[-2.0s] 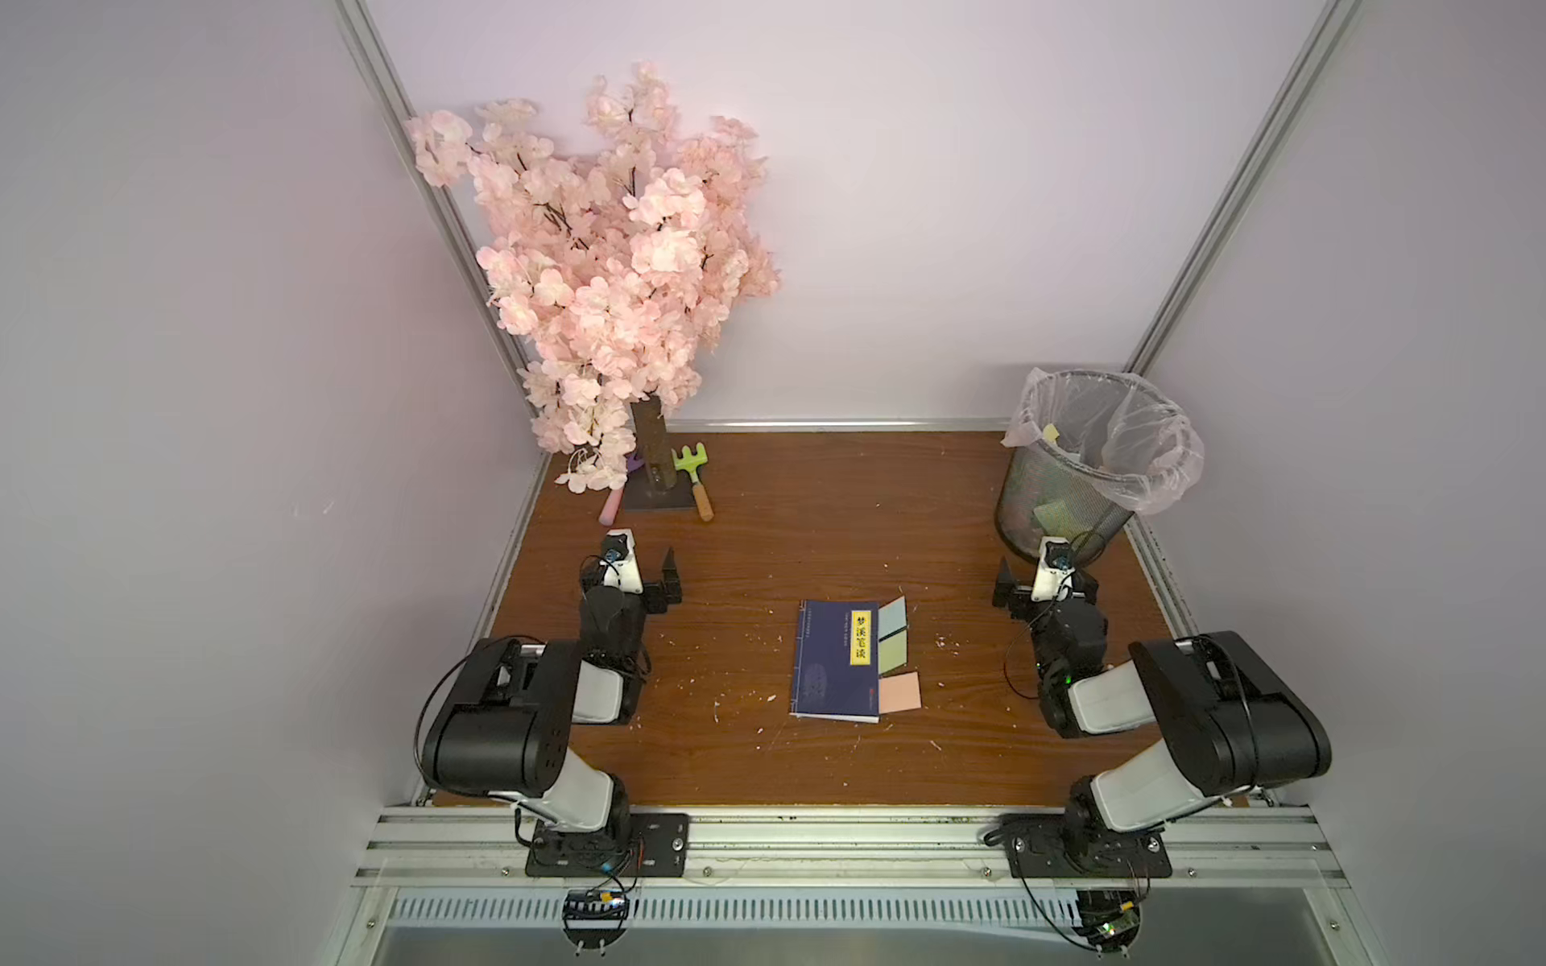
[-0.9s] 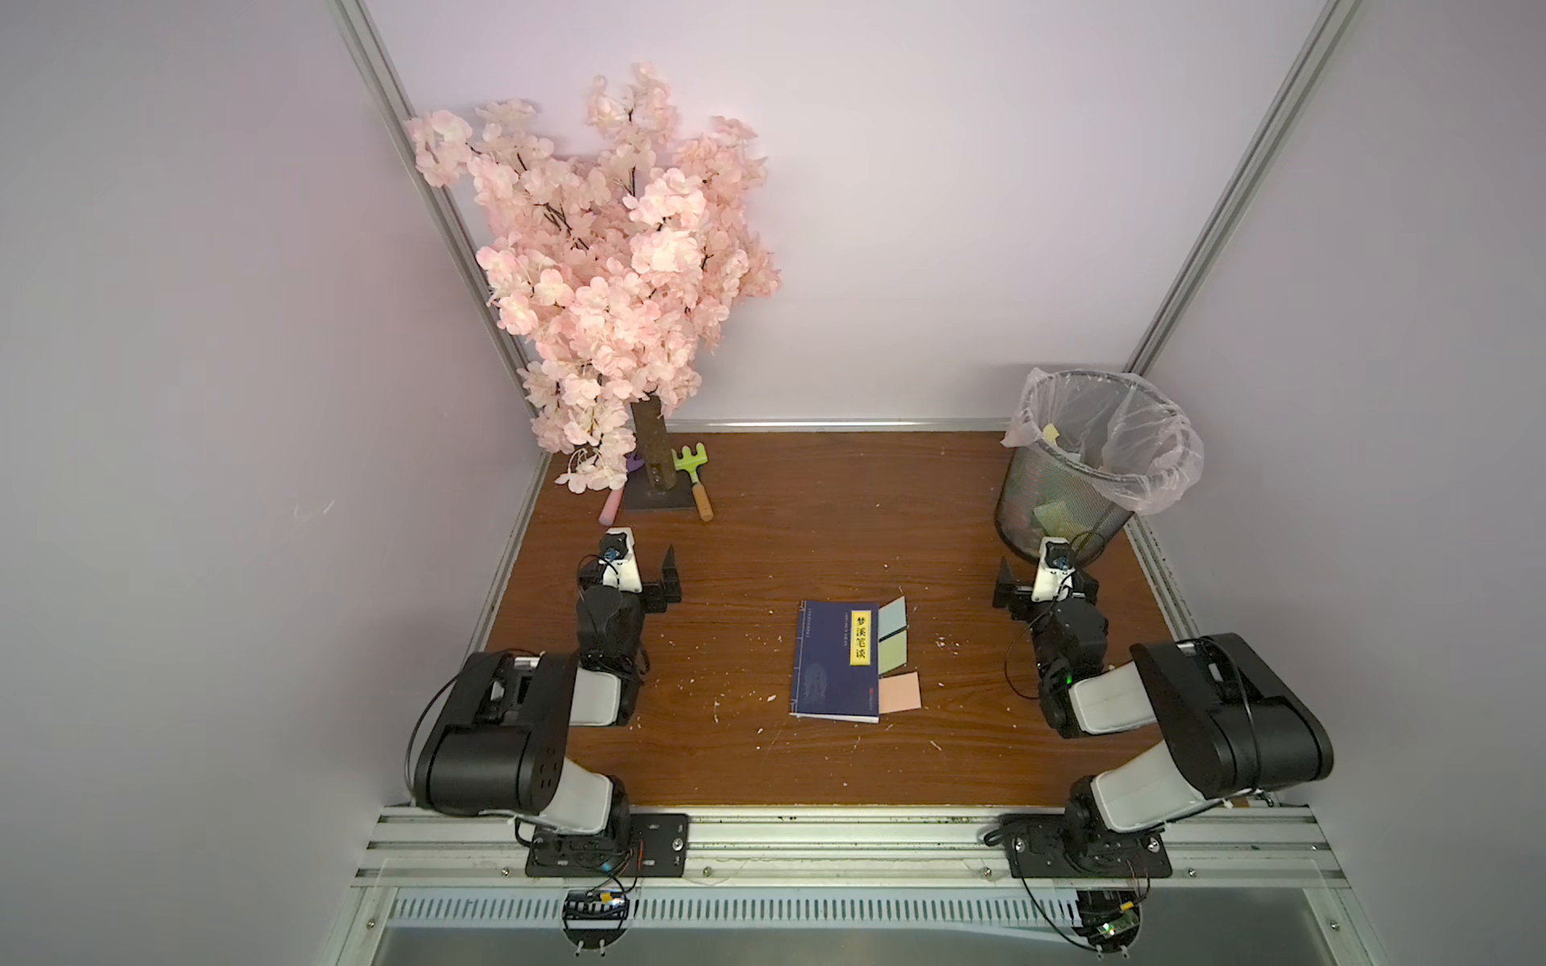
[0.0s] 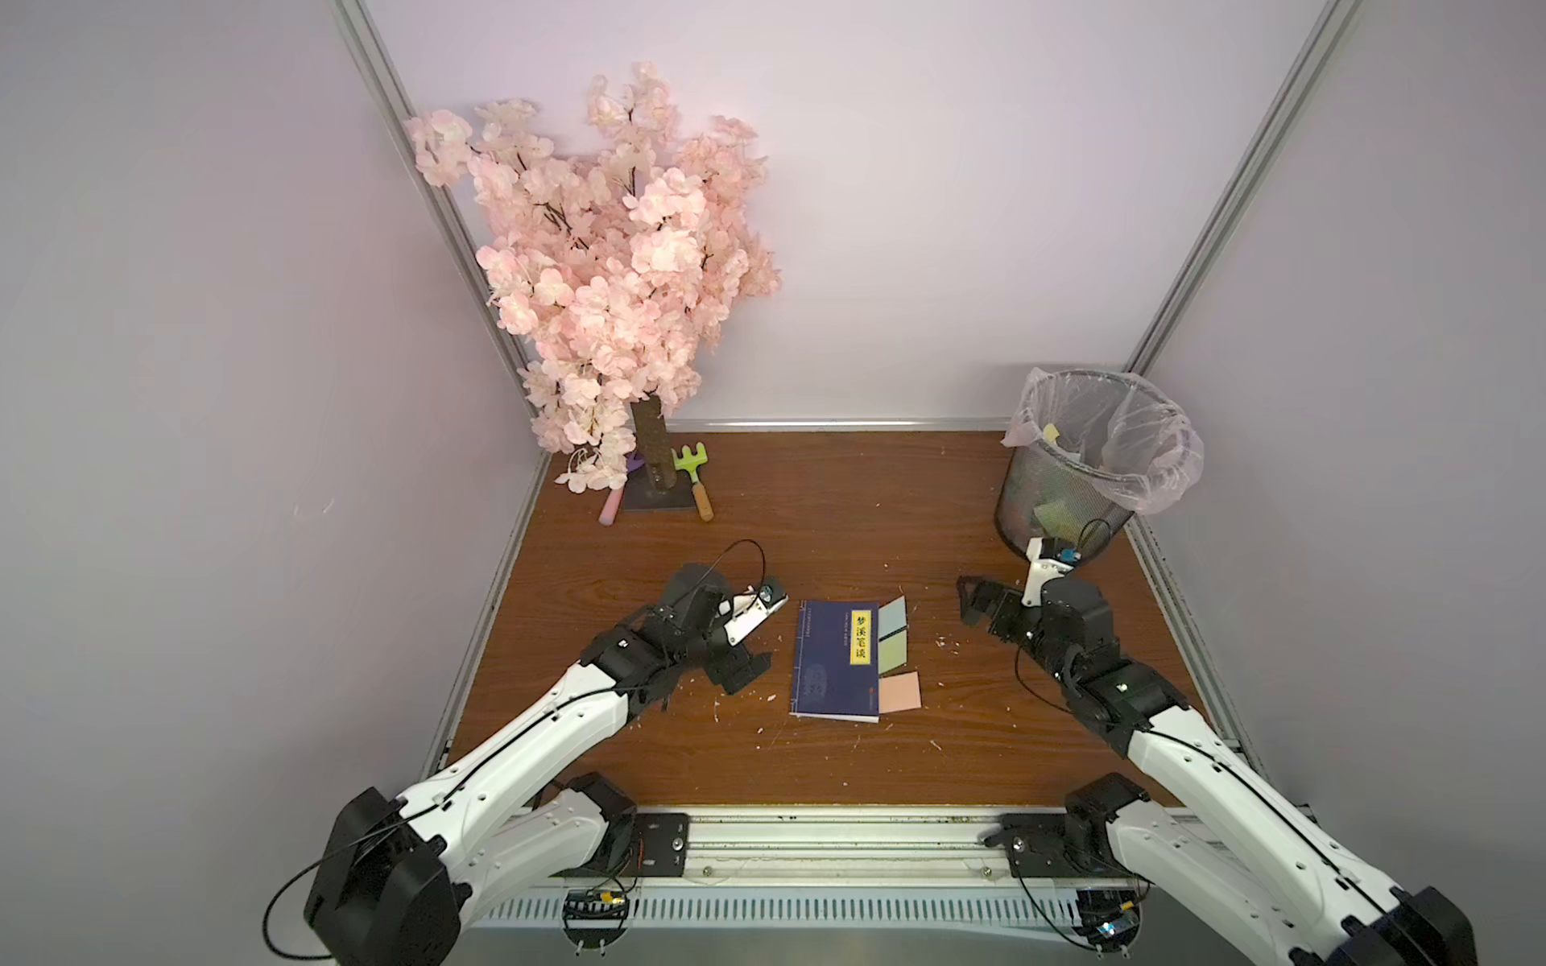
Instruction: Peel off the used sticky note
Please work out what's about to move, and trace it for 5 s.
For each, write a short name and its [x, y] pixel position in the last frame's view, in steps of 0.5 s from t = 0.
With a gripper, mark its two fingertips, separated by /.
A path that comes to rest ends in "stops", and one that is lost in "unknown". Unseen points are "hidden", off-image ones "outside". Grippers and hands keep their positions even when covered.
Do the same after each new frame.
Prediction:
robot's left gripper: [733, 598]/[767, 653] [788, 630]/[806, 695] [812, 652]/[820, 719] [820, 641]/[828, 704] [822, 620]/[839, 684] [788, 616]/[813, 670] [780, 616]/[808, 670] [780, 614]/[809, 669] [780, 613]/[809, 668] [781, 613]/[810, 668] [771, 614]/[785, 636]
robot's right gripper: [957, 581]/[1006, 596] [896, 622]/[948, 625] [918, 607]/[967, 619] [915, 612]/[963, 625] [885, 623]/[929, 634] [851, 595]/[891, 609] [846, 593]/[882, 608] [843, 593]/[879, 607] [840, 601]/[875, 613] [829, 598]/[859, 610] [836, 606]/[869, 617]

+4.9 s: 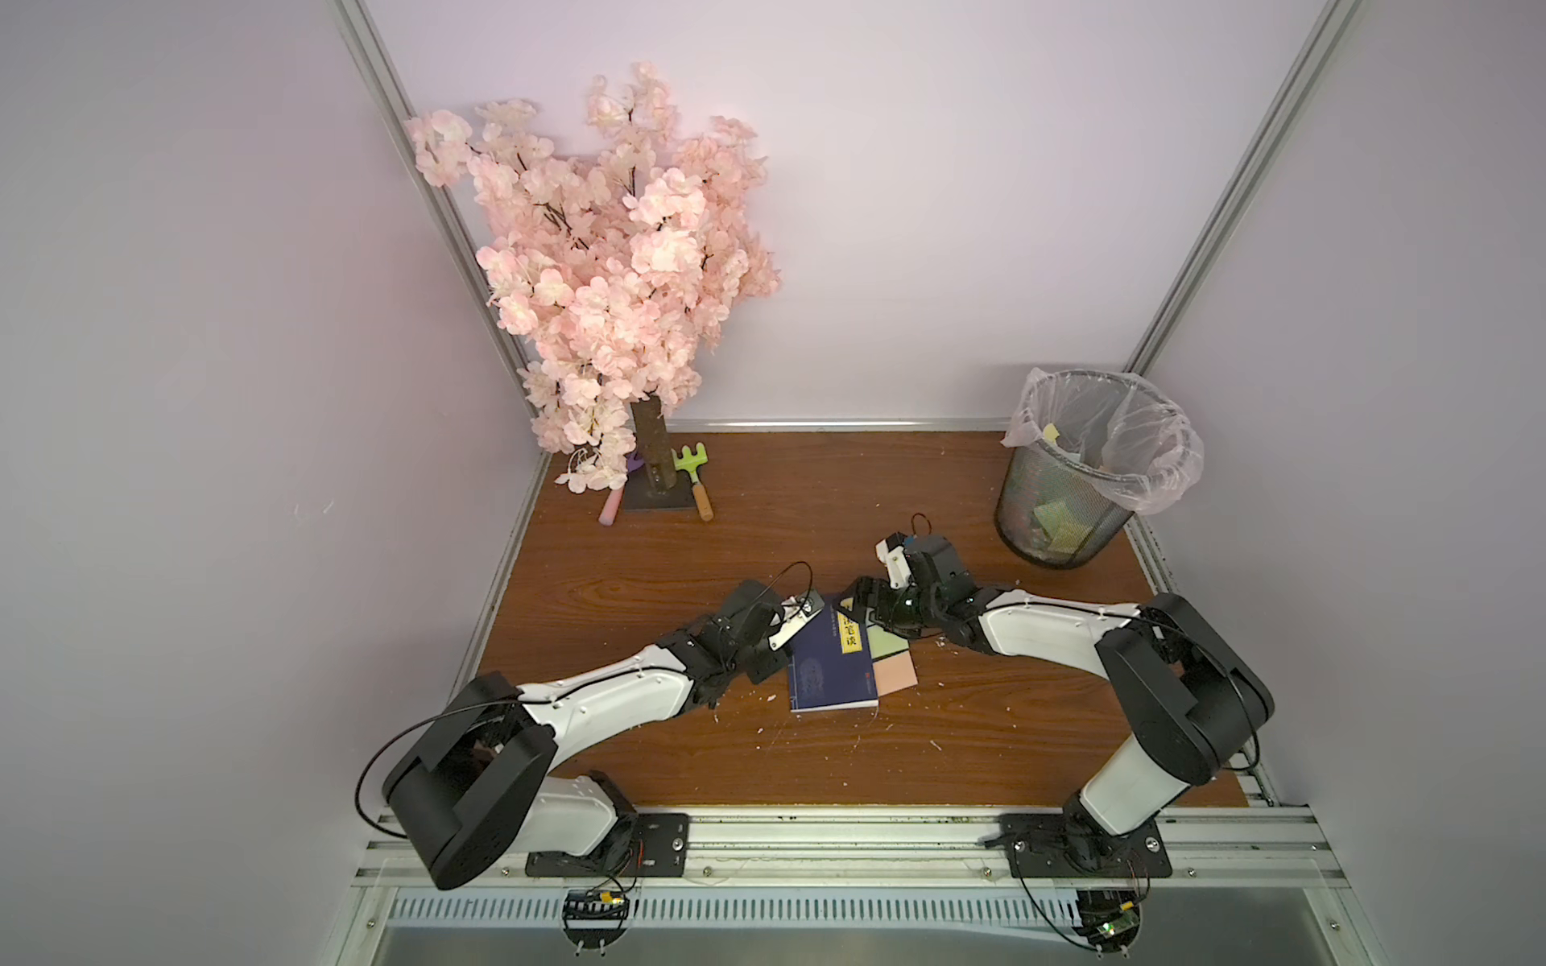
robot's right gripper: [834, 604]/[866, 616] [827, 602]/[861, 611] [828, 608]/[863, 617] [822, 608]/[850, 616] [816, 612]/[838, 619] [825, 603]/[855, 609] [830, 608]/[863, 613] [825, 610]/[857, 613] [820, 619]/[842, 622] [828, 614]/[828, 614] [846, 600]/[846, 600]

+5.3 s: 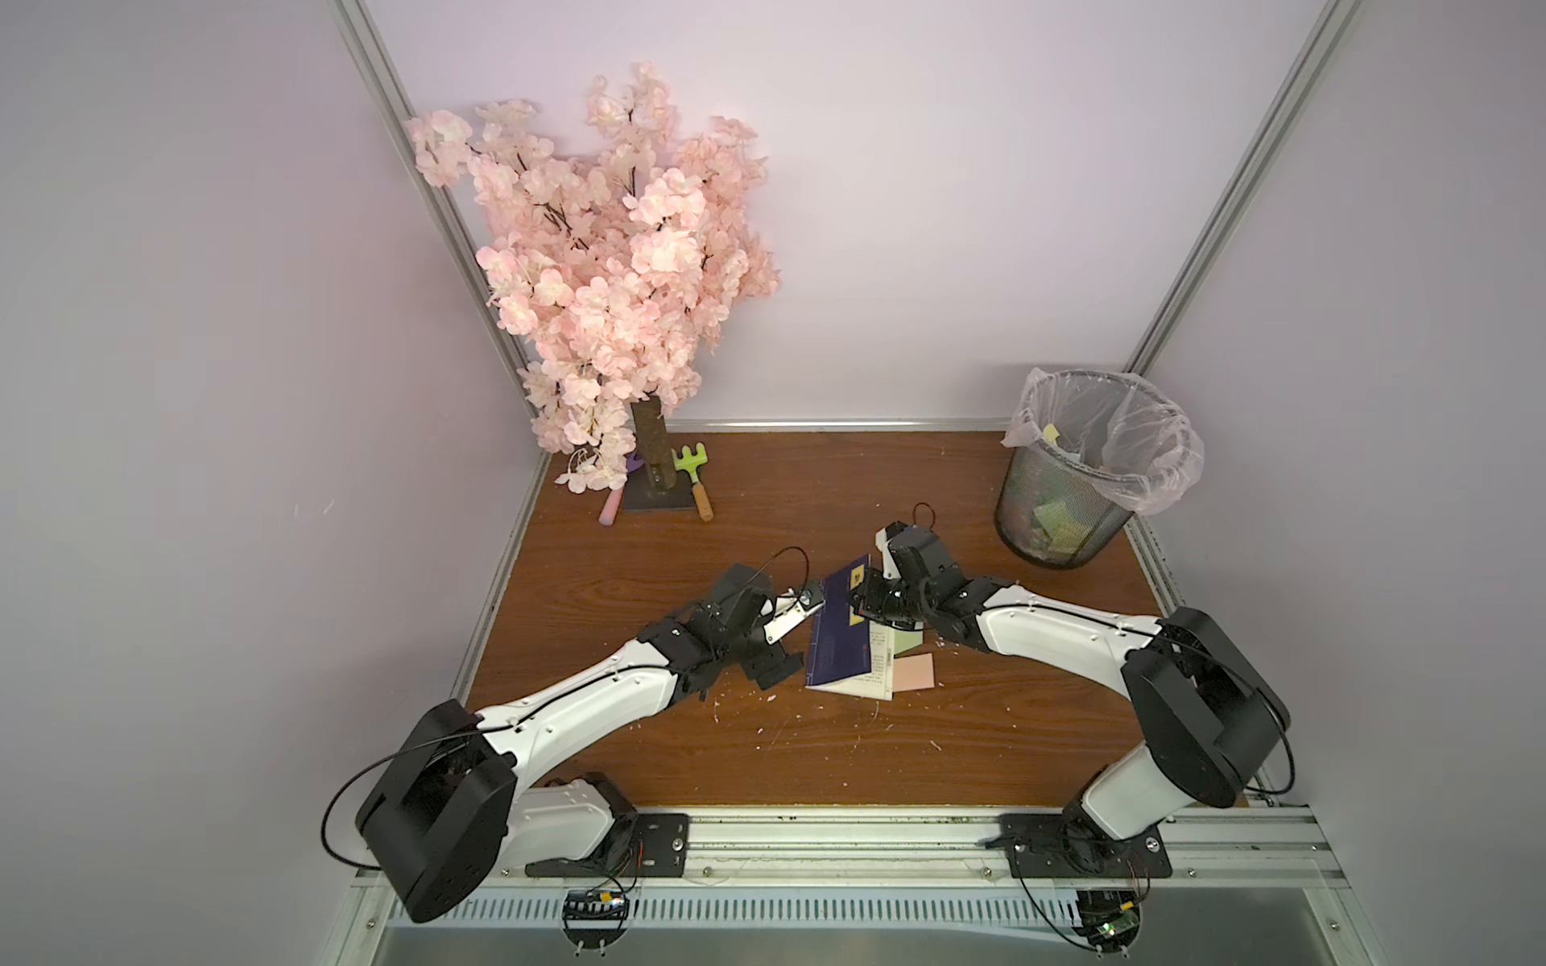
dark blue book: [850, 633] [848, 629] [845, 628] [841, 630] [837, 631] [824, 625] [807, 619] stops
blue sticky note: hidden hidden hidden hidden [903, 618] [892, 615] [870, 610] [863, 605] [865, 607] [882, 594] hidden
green sticky note: [903, 638] [899, 635] [896, 635] [892, 637] [882, 640] [865, 636] [849, 627] stops
pink sticky note: [913, 671] [906, 669] [901, 669] [898, 673] [883, 678] [860, 674] [839, 666] stops
robot's left gripper: [770, 597]/[799, 653] [822, 625]/[843, 688] [835, 615]/[858, 675] [839, 624]/[849, 648] [833, 642]/[834, 643] [811, 618]/[812, 619] [777, 605]/[777, 606] stops
robot's right gripper: [847, 597]/[847, 597] [847, 595]/[847, 595] [846, 595]/[846, 595] [847, 595]/[847, 595] [860, 576]/[879, 588] [902, 616]/[923, 630] [885, 618]/[903, 631] [859, 600]/[873, 611] [867, 610]/[867, 610] [886, 598]/[886, 598] [978, 460]/[978, 460]

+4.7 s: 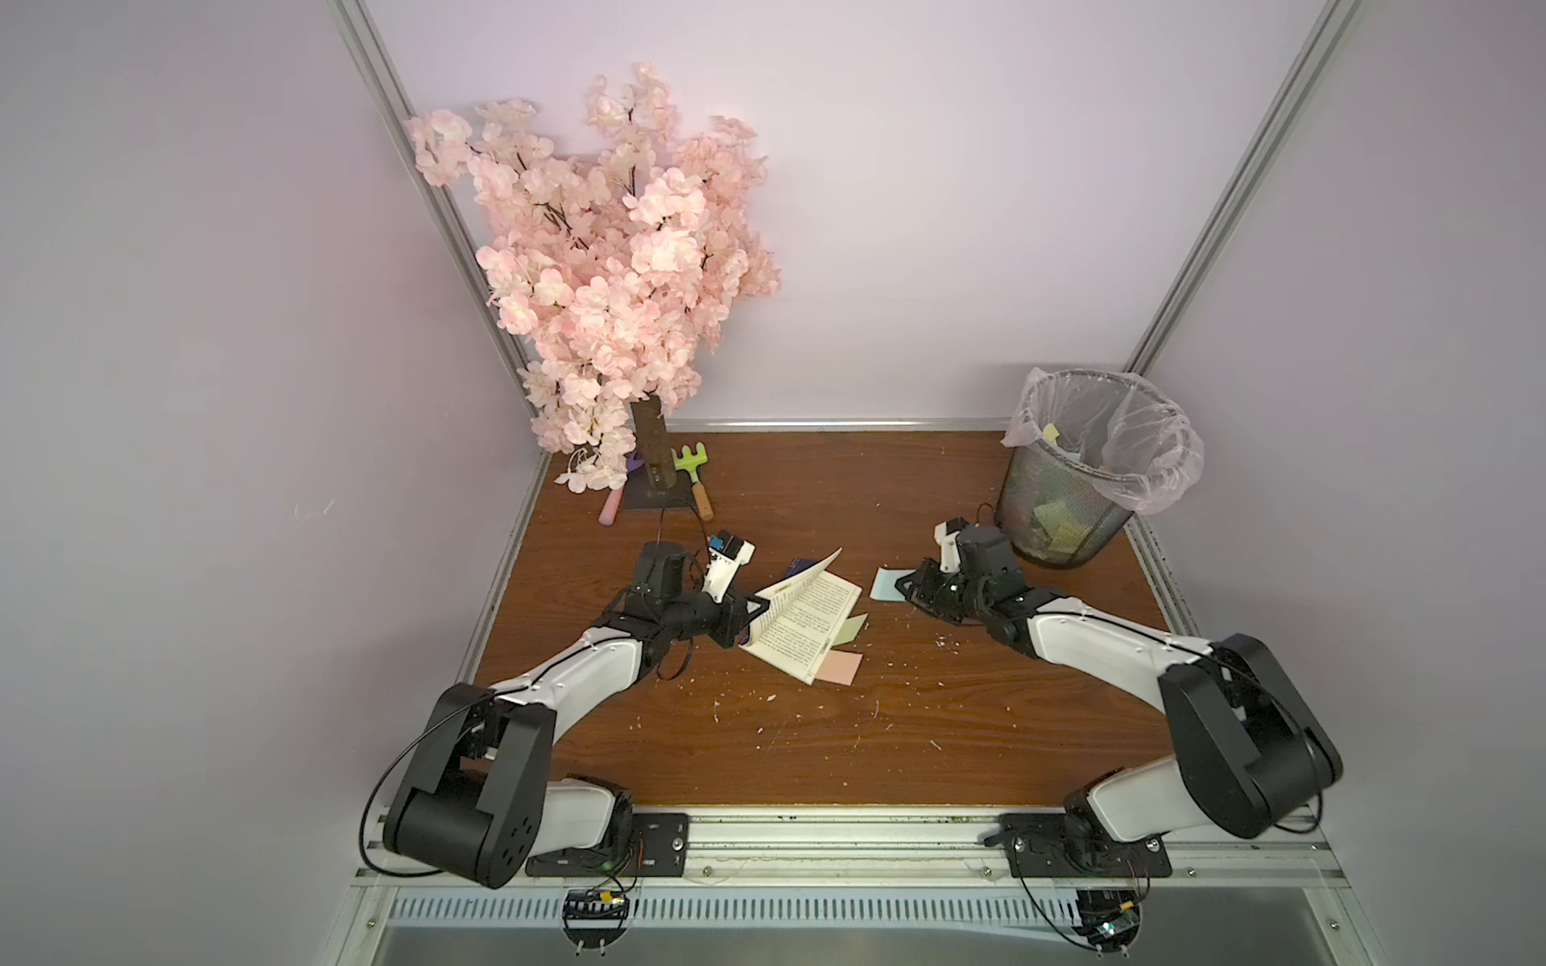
robot's right gripper: [896, 583]/[896, 583] [1084, 421]/[1084, 421] [1106, 406]/[1131, 427] [1061, 377]/[1092, 400] [823, 628]/[852, 635] [804, 618]/[828, 629] [811, 626]/[836, 640] [807, 625]/[831, 640] [803, 620]/[826, 637] [798, 615]/[817, 634] [797, 611]/[814, 631]

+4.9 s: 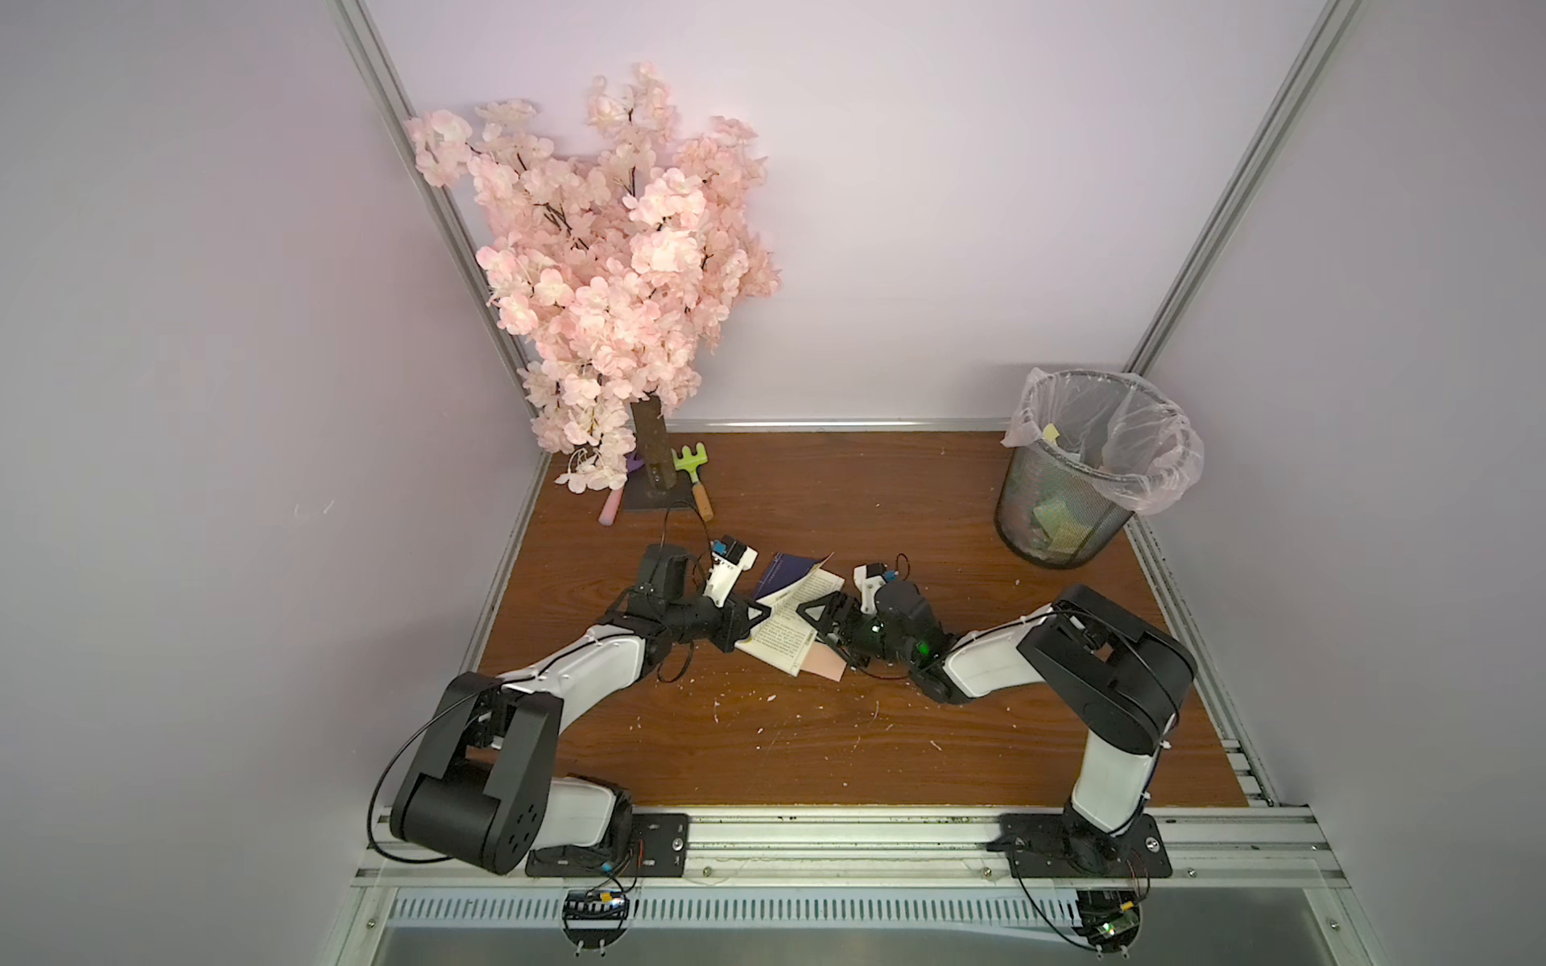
robot's left gripper: [768, 611]/[769, 611] [768, 614]/[769, 614] [770, 616]/[770, 616] [770, 617]/[771, 618] [777, 626]/[779, 627] [768, 593]/[797, 633] [772, 628]/[798, 687] [775, 614]/[795, 651] [783, 639]/[784, 640] [764, 617]/[765, 618] [768, 623]/[769, 624]
robot's right gripper: [797, 611]/[815, 631] [794, 607]/[811, 627] [788, 596]/[805, 616] [783, 589]/[801, 610] [784, 584]/[798, 600] [793, 600]/[793, 600] [794, 590]/[794, 590] [795, 592]/[795, 592] [796, 590]/[806, 603] [832, 572]/[847, 586] [824, 610]/[840, 621]

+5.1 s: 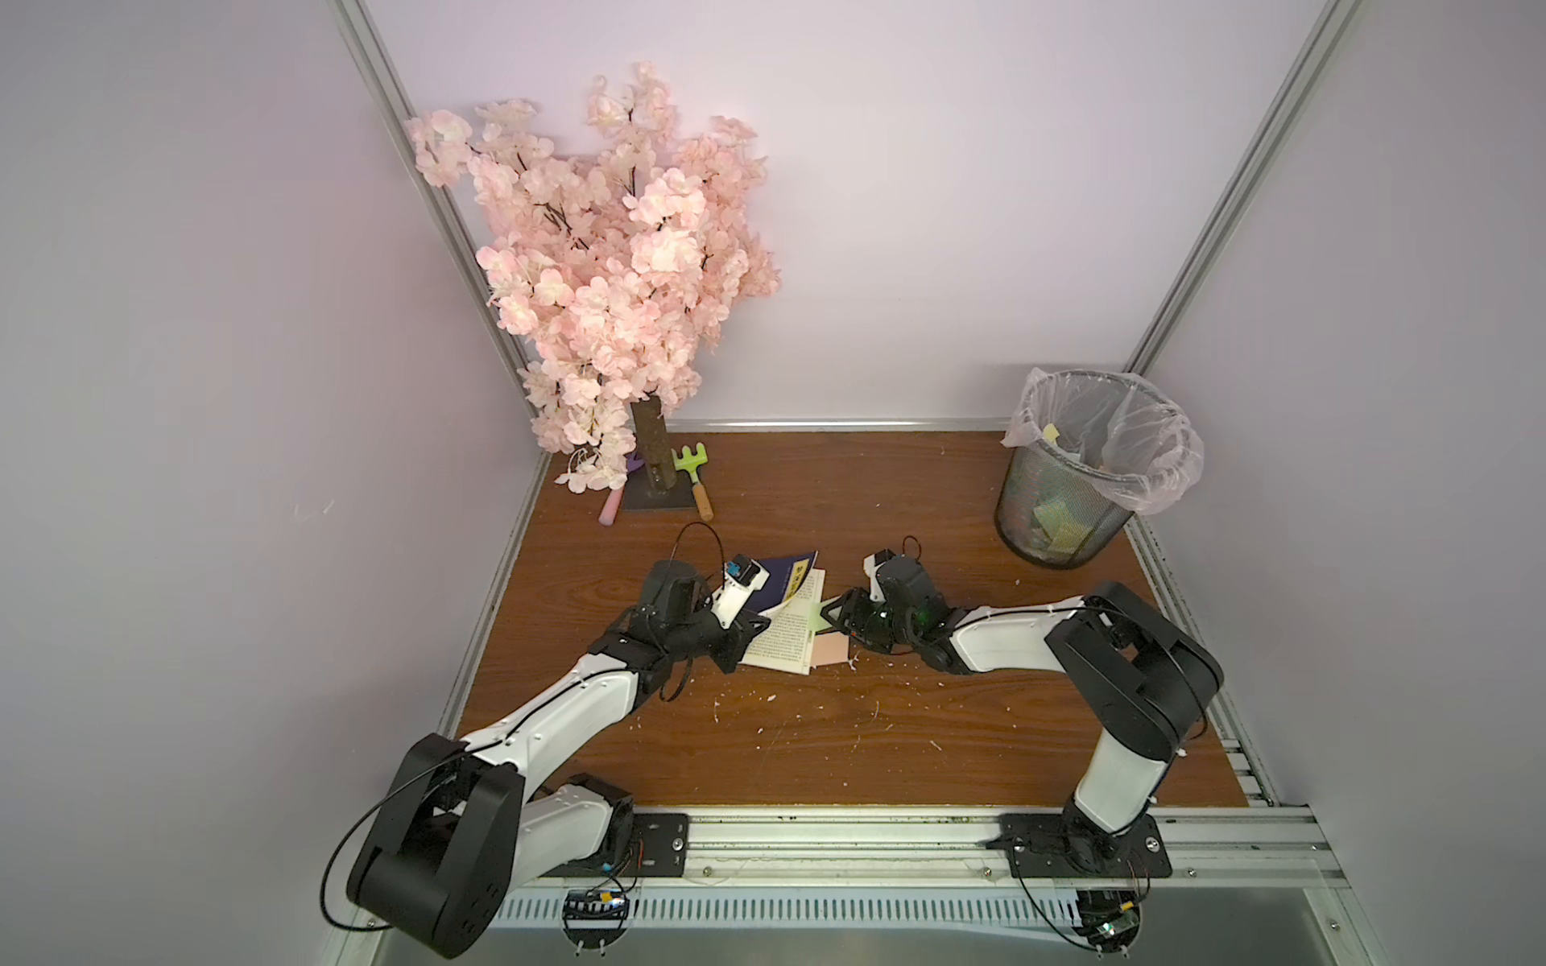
dark blue book: [780, 613] [773, 613] [787, 611] [802, 609] [807, 614] stops
green sticky note: [826, 616] [824, 616] [838, 608] [852, 600] [870, 581] [889, 558] [1045, 446] hidden hidden hidden hidden
pink sticky note: [829, 647] [824, 647] [843, 647] [863, 647] [862, 658] [855, 671] stops
robot's right gripper: [823, 612]/[835, 620] [823, 610]/[823, 610] [837, 606]/[837, 606] [857, 593]/[857, 593] [866, 597]/[866, 597] [888, 550]/[888, 550] [1096, 426]/[1096, 426] [1109, 397]/[1133, 420] [1058, 384]/[1087, 406] [843, 619]/[867, 630] [804, 652]/[828, 665]

